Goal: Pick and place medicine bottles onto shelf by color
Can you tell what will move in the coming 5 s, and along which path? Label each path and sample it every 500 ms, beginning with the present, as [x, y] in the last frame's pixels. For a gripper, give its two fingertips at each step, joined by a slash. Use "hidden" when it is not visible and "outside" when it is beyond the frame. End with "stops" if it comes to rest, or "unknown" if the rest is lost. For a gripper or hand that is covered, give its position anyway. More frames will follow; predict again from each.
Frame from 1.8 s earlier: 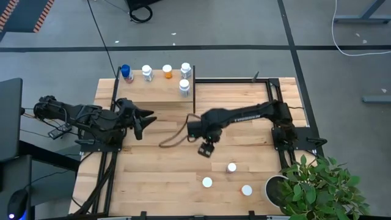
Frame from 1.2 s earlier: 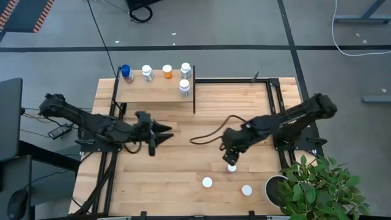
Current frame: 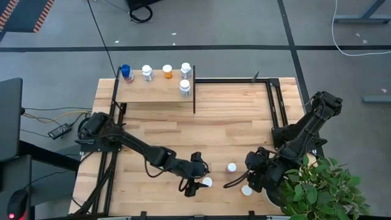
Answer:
orange pill bottle with white cap: [207, 182] [207, 182] [207, 182] [207, 182] [205, 175] [197, 162] [186, 135] [173, 106] [166, 88] stops
robot's left gripper: [210, 173]/[209, 186] [211, 173]/[207, 189] [212, 174]/[208, 189] [212, 176]/[209, 189] [211, 177]/[209, 187] [205, 165]/[205, 174] [187, 126]/[191, 135] [169, 91]/[175, 98] [165, 84]/[173, 88] stops
robot's right gripper: [244, 176]/[247, 167] [244, 176]/[247, 167] [244, 176]/[247, 167] [243, 176]/[247, 166] [243, 176]/[247, 166] [239, 170]/[243, 161] [231, 161]/[236, 153] [212, 128]/[218, 122] [210, 112]/[216, 107] stops

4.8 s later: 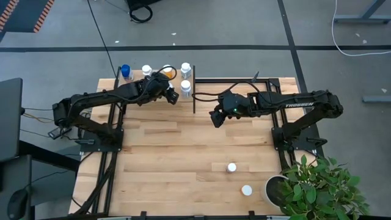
robot's left gripper: [166, 83]/[174, 88] [164, 82]/[172, 86] [163, 82]/[173, 87] [162, 78]/[174, 85] [188, 108]/[194, 121] [218, 138]/[222, 152] [230, 153]/[232, 168] [234, 158]/[234, 173] [234, 158]/[234, 172] [234, 161]/[234, 173] [234, 163]/[234, 171]
robot's right gripper: [210, 113]/[216, 107] [210, 113]/[216, 108] [210, 113]/[216, 108] [211, 117]/[217, 111] [227, 145]/[230, 136] [237, 153]/[239, 143] [239, 151]/[242, 142] stops

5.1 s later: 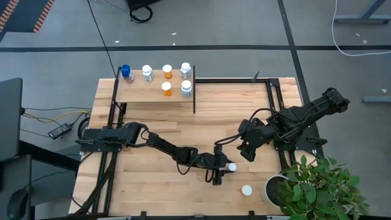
pink bottle with white cap: [231, 168] [225, 151] [200, 113] [162, 94] [146, 88] hidden hidden hidden hidden hidden hidden
robot's left gripper: [234, 163]/[234, 171] [228, 145]/[229, 152] [200, 107]/[205, 114] [160, 89]/[167, 93] [140, 85]/[148, 86] [144, 90]/[152, 91] [143, 86]/[151, 87] [145, 83]/[153, 84] [147, 87]/[156, 88] stops
robot's right gripper: [237, 149]/[241, 140] [237, 146]/[241, 137] [233, 135]/[238, 127] [230, 127]/[236, 119] [227, 121]/[233, 113] [226, 124]/[232, 116] [226, 125]/[232, 117] [227, 128]/[232, 120] stops

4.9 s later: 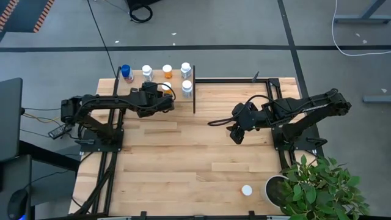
robot's left gripper: [147, 88]/[156, 89] [145, 84]/[154, 86] [145, 85]/[154, 87] [149, 78]/[158, 82] [129, 82]/[136, 83] [138, 86]/[150, 87] [136, 85]/[148, 87] [138, 81]/[150, 84] [139, 81]/[151, 83] [141, 82]/[150, 84] [142, 84]/[150, 86]
robot's right gripper: [227, 128]/[232, 120] [227, 128]/[232, 120] [227, 128]/[232, 120] [213, 122]/[219, 115] [192, 128]/[196, 121] stops

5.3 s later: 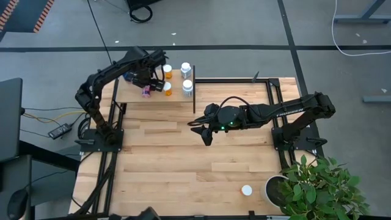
robot's left gripper: [142, 88]/[151, 90] [144, 92]/[152, 95] [142, 91]/[151, 93] [145, 81]/[154, 83] [143, 83]/[152, 86] [145, 84]/[153, 87] [146, 85]/[153, 88] [145, 74]/[152, 76] [140, 69]/[148, 70] [138, 84]/[146, 85] [138, 86]/[146, 87]
robot's right gripper: [191, 129]/[195, 121] [191, 129]/[195, 121] [191, 129]/[195, 121] [191, 127]/[195, 119] [191, 127]/[195, 120] [192, 128]/[196, 121] [192, 128]/[196, 121] [192, 128]/[196, 121] [194, 132]/[198, 124] stops

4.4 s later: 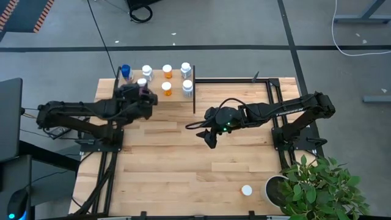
robot's left gripper: [139, 81]/[147, 82] [138, 87]/[146, 87] [137, 85]/[146, 86] [142, 85]/[150, 85] [142, 84]/[150, 83] [141, 84]/[152, 83] [141, 82]/[153, 82] [154, 76]/[166, 80] [191, 114]/[195, 122] [217, 138]/[217, 150] [216, 129]/[219, 136]
robot's right gripper: [197, 135]/[200, 127] [197, 134]/[200, 125] [197, 127]/[202, 119] [202, 122]/[207, 115] [202, 121]/[208, 113] [202, 121]/[208, 113] [203, 121]/[209, 114] [211, 141]/[215, 134] [233, 158]/[238, 152] [244, 166]/[249, 158] [249, 184]/[251, 172]

